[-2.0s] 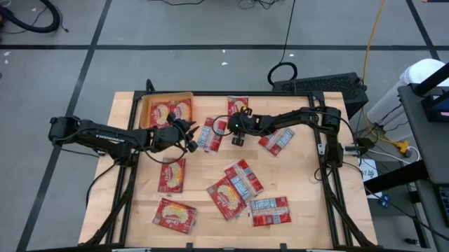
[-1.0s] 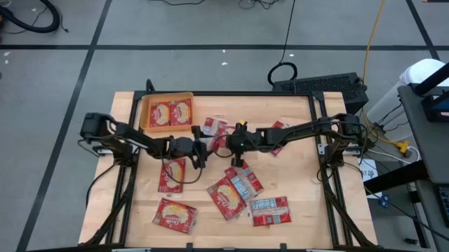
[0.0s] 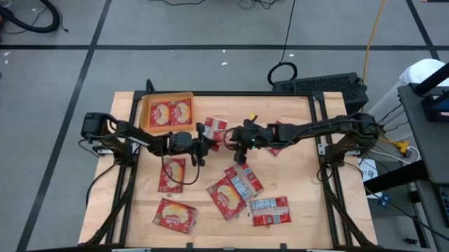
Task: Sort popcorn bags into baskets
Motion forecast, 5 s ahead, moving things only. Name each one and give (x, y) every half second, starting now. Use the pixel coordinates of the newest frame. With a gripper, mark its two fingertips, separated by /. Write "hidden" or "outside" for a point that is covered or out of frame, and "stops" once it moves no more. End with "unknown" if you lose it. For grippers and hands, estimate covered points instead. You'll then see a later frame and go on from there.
red popcorn bag: (226, 140) (226, 139) (226, 142) (226, 141) (228, 132) (230, 129) (229, 130) (215, 135) (211, 131) (195, 117) (167, 105)
robot's left gripper: (219, 142)/(219, 142) (221, 146)/(220, 146) (218, 150)/(218, 150) (218, 151)/(218, 151) (216, 144)/(216, 145) (208, 128)/(212, 137) (201, 121)/(203, 126) (208, 130)/(210, 140) (207, 131)/(207, 131) (188, 113)/(188, 113) (162, 103)/(163, 103)
robot's right gripper: (229, 145)/(231, 140) (242, 149)/(247, 144) (237, 147)/(239, 143) (233, 144)/(234, 141) (232, 133)/(232, 133) (234, 130)/(234, 129) (232, 130)/(232, 130) (219, 136)/(219, 136) (217, 134)/(218, 133) (221, 132)/(224, 125) (222, 135)/(225, 127)

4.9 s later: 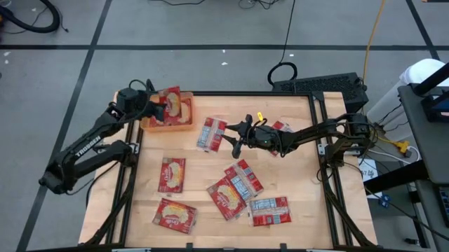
red popcorn bag: (169, 104) (161, 110) (160, 112) stops
red popcorn bag: (276, 138) (276, 138) (276, 138) (276, 138) (276, 138) (276, 138) (277, 137) (278, 134) (276, 133) (259, 138) (248, 141)
robot's left gripper: (165, 105)/(166, 105) (157, 110)/(158, 110) (153, 113)/(156, 114) (150, 112)/(158, 113) (146, 105)/(155, 107) (177, 109)/(182, 116) (193, 125)/(196, 134) (194, 127)/(197, 136) (194, 124)/(197, 133) (214, 136)/(215, 147) (232, 140)/(232, 154)
robot's right gripper: (222, 135)/(225, 127) (222, 135)/(225, 127) (222, 136)/(225, 128) (222, 135)/(225, 128) (226, 140)/(229, 133) (251, 136)/(256, 131) (269, 154)/(274, 144) (272, 155)/(275, 146) (266, 144)/(267, 144) (251, 150)/(251, 150) (244, 151)/(244, 151)

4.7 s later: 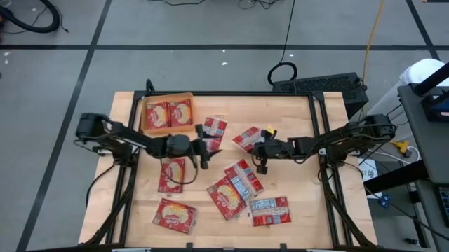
red popcorn bag: (250, 141) (246, 141) (240, 136) (231, 132) (228, 130) (225, 127) (228, 124) (228, 124) (225, 122) (213, 113) (200, 106)
robot's left gripper: (221, 137)/(222, 149) (238, 141)/(238, 152) (231, 132)/(232, 132) (223, 125)/(223, 125) (224, 125)/(224, 125) (215, 112)/(217, 119) (211, 121)/(212, 130) (214, 120)/(214, 127) (221, 123)/(221, 129) (217, 117)/(217, 119) (192, 103)/(192, 104)
robot's right gripper: (247, 152)/(247, 152) (243, 151)/(243, 151) (247, 139)/(248, 137) (236, 138)/(241, 128) (232, 133)/(234, 128) (233, 127)/(233, 126) (231, 125)/(231, 124) (232, 122)/(232, 121) (232, 122)/(232, 122) (233, 119)/(234, 116) (233, 121)/(237, 114)

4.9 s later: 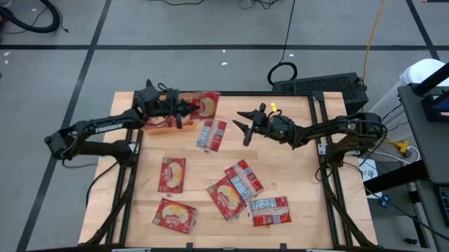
red popcorn bag: (203, 106) (188, 107) (182, 107) (181, 109) stops
robot's left gripper: (199, 106)/(199, 106) (179, 106)/(180, 107) (179, 109)/(179, 110) (176, 111)/(176, 111) (175, 111)/(177, 113) (168, 102)/(173, 105) (173, 100)/(178, 104) (188, 126)/(191, 134) (188, 138)/(190, 148) (190, 142)/(193, 151) (198, 146)/(199, 157)
robot's right gripper: (233, 120)/(237, 113) (233, 123)/(237, 116) (233, 123)/(237, 116) (233, 123)/(237, 117) (233, 123)/(237, 117) (233, 123)/(237, 117) (230, 127)/(235, 121) (212, 142)/(216, 133) (214, 154)/(215, 144) (214, 150)/(214, 147) (210, 149)/(210, 149)

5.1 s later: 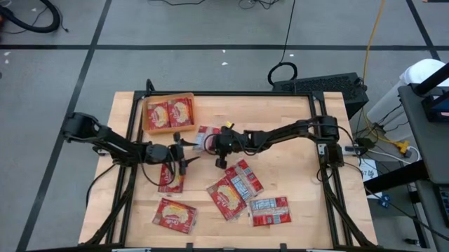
red popcorn bag: (208, 140) (206, 144) (208, 143) (212, 145) (219, 143) (221, 141) (228, 146) (220, 148) (219, 145) (209, 128) (204, 124)
robot's left gripper: (198, 145)/(200, 157) (199, 150)/(200, 152) (202, 143)/(202, 144) (201, 145)/(201, 146) (207, 143)/(207, 144) (207, 133)/(207, 140) (212, 128)/(214, 141) (220, 139)/(220, 151) (222, 142)/(222, 143) (209, 124)/(209, 125) (195, 119)/(196, 120)
robot's right gripper: (209, 150)/(209, 150) (208, 153)/(208, 153) (218, 146)/(219, 137) (222, 150)/(224, 141) (222, 149)/(223, 140) (226, 147)/(226, 145) (237, 152)/(237, 151) (230, 153)/(230, 152) (228, 148)/(228, 147) (227, 140)/(229, 133) (214, 129)/(217, 121)

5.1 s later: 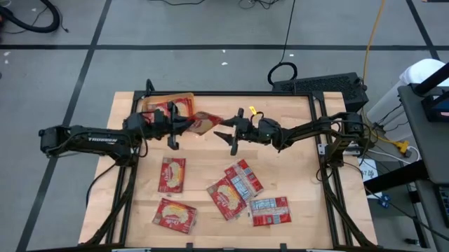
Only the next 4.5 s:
red popcorn bag: (203, 123) (205, 122) (206, 126) (205, 134) (205, 136) (196, 126) (182, 110) (175, 104) (167, 102) (162, 102)
robot's left gripper: (194, 119)/(195, 120) (195, 118)/(195, 119) (196, 118)/(196, 122) (195, 127)/(196, 134) (202, 132)/(202, 138) (197, 128)/(197, 129) (181, 109)/(182, 110) (174, 103)/(174, 103) (166, 103)/(166, 103) (158, 105)/(159, 105)
robot's right gripper: (214, 131)/(216, 122) (206, 129)/(207, 123) (206, 128)/(206, 127) (207, 136)/(207, 135) (208, 138)/(208, 137) (208, 137)/(208, 133) (212, 137)/(213, 131) (211, 145)/(211, 139) stops

